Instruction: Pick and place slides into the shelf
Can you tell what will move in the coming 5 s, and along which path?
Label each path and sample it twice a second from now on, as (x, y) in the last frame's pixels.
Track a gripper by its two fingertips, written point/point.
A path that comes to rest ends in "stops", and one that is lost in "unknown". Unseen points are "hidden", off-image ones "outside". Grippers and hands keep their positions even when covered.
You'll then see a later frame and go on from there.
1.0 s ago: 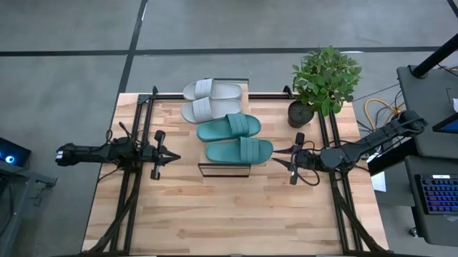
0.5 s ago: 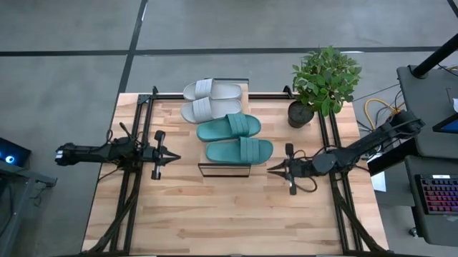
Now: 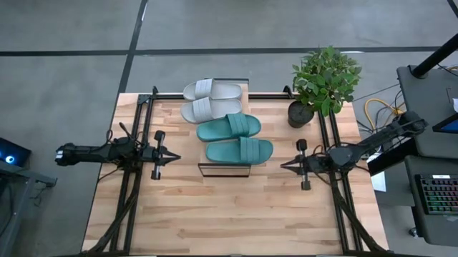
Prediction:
robot's right gripper: (279, 166)/(279, 166) (282, 158)/(282, 158) (285, 152)/(285, 152) (289, 149)/(289, 149) stops

